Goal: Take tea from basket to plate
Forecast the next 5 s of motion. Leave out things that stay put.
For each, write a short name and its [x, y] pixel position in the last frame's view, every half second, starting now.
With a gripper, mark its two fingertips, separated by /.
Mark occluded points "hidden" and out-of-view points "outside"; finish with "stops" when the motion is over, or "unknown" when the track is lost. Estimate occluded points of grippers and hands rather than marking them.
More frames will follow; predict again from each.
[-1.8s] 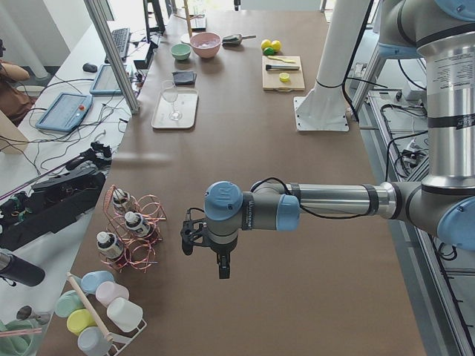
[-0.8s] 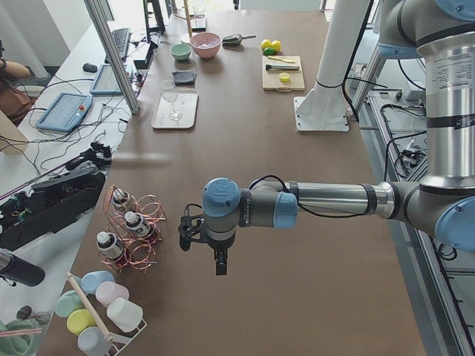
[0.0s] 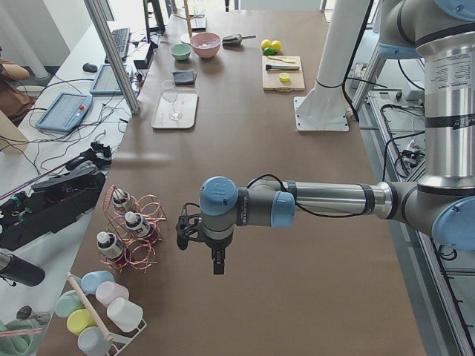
robot's left gripper: [218, 269]/[218, 241] [219, 268]/[218, 240] [219, 269]/[218, 241] [218, 268]/[216, 240] [193, 260]/[184, 234] [169, 238]/[148, 220] [143, 229]/[113, 218] [122, 217]/[90, 210] [126, 211]/[95, 205] [125, 208]/[95, 202] [121, 207]/[95, 202]
robot's right gripper: [227, 12]/[228, 6] [225, 16]/[224, 11] [224, 20]/[222, 15] [223, 23]/[221, 18] [223, 24]/[222, 18] [224, 26]/[221, 21] [224, 35]/[220, 30] [222, 43]/[214, 40] [221, 47]/[209, 45] [221, 50]/[206, 49] [222, 52]/[206, 50]

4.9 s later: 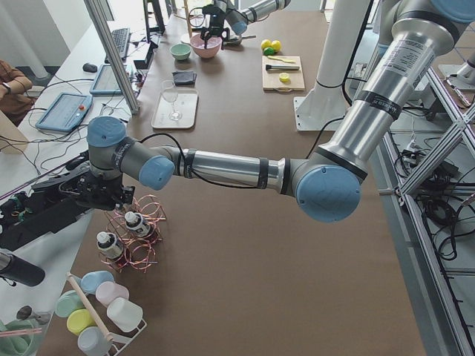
copper wire basket: [134, 231] [134, 228] [138, 222] [169, 181] [198, 144] [217, 125] [235, 105] [249, 91] [247, 93] stops
white-capped tea bottle: [126, 205] [127, 203] [131, 197] [160, 159] [186, 125] [206, 108] [225, 90] [240, 78] [238, 81] stops
white-capped tea bottle: [140, 226] [141, 224] [146, 217] [178, 176] [206, 140] [225, 120] [243, 101] [257, 87] [255, 89] stops
white-capped tea bottle: [113, 248] [113, 246] [117, 239] [152, 196] [183, 157] [204, 136] [224, 114] [239, 99] [238, 101] stops
robot's left gripper: [121, 208]/[95, 203] [120, 206]/[101, 203] [112, 194]/[104, 193] [140, 142]/[133, 140] [184, 104]/[178, 103] [214, 71]/[209, 71] [242, 57]/[237, 56] [246, 56]/[241, 55] [243, 61]/[239, 60] stops

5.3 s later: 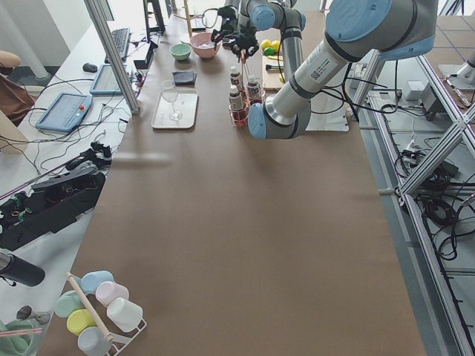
copper wire basket: [246, 96] [246, 97] [246, 97] [246, 96] [246, 96] [246, 96] [245, 95] [244, 94] [242, 94] [238, 96] [226, 110]
white-capped tea bottle: [237, 83] [237, 84] [237, 84] [236, 83] [236, 83] [236, 82] [232, 71] [228, 61] [215, 53] [188, 49] [173, 56]
white-capped tea bottle: [255, 93] [254, 93] [254, 93] [253, 92] [253, 92] [254, 93] [253, 92] [251, 92] [250, 92] [246, 95] [234, 108]
white-capped tea bottle: [237, 105] [236, 105] [236, 105] [235, 104] [236, 104] [236, 104] [235, 104] [234, 103] [232, 103] [228, 106] [215, 120]
robot's left gripper: [243, 64]/[239, 63] [243, 64]/[239, 63] [244, 64]/[239, 63] [244, 64]/[239, 63] [244, 64]/[239, 63] [244, 64]/[239, 63] [244, 64]/[239, 63] [244, 64]/[239, 63] [244, 64]/[240, 63] [241, 63]/[236, 63] [224, 76]/[220, 75]
robot's right gripper: [232, 53]/[216, 51] [243, 58]/[227, 59] [246, 64]/[230, 65] [242, 70]/[226, 70] [240, 72]/[226, 72] [235, 72]/[230, 72] [233, 68]/[227, 68] [229, 52]/[223, 52] [212, 27]/[206, 26] [179, 19]/[174, 18] [162, 40]/[159, 38]

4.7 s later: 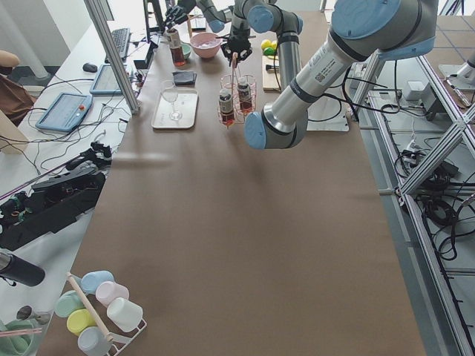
copper wire basket: [237, 97] [217, 122] [196, 147] [173, 173] [151, 199] [146, 218] [148, 225] stops
white-capped tea bottle: [175, 47] [172, 64] [170, 76] [172, 80] [174, 84] stops
white-capped tea bottle: [245, 96] [225, 119] [204, 144] [183, 169] [161, 194] [155, 212] [156, 220] stops
white-capped tea bottle: [226, 107] [205, 132] [182, 158] [158, 185] [134, 213] [127, 233] [127, 242] stops
robot's left gripper: [235, 68]/[230, 67] [214, 87]/[209, 86] [186, 120]/[180, 119] [158, 147]/[152, 147] [136, 173]/[129, 172] [127, 192]/[120, 191] [131, 197]/[113, 193] [148, 191]/[120, 185] [185, 202]/[161, 188] [207, 232]/[193, 209] [216, 247]/[213, 220]
robot's right gripper: [168, 28]/[164, 26] [159, 50]/[157, 48] [162, 64]/[160, 61] [167, 71]/[164, 68] [170, 72]/[165, 66] [175, 68]/[165, 60] [178, 50]/[165, 45] [191, 43]/[178, 39] [214, 38]/[203, 34] [237, 30]/[228, 27] [242, 22]/[237, 18]

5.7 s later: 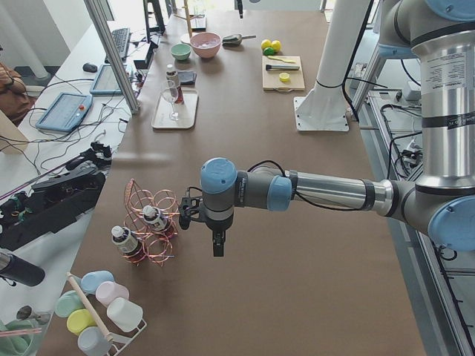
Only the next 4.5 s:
robot's right gripper: [242, 18]/[240, 12] [233, 14]/[233, 7] [232, 12]/[233, 5] stops

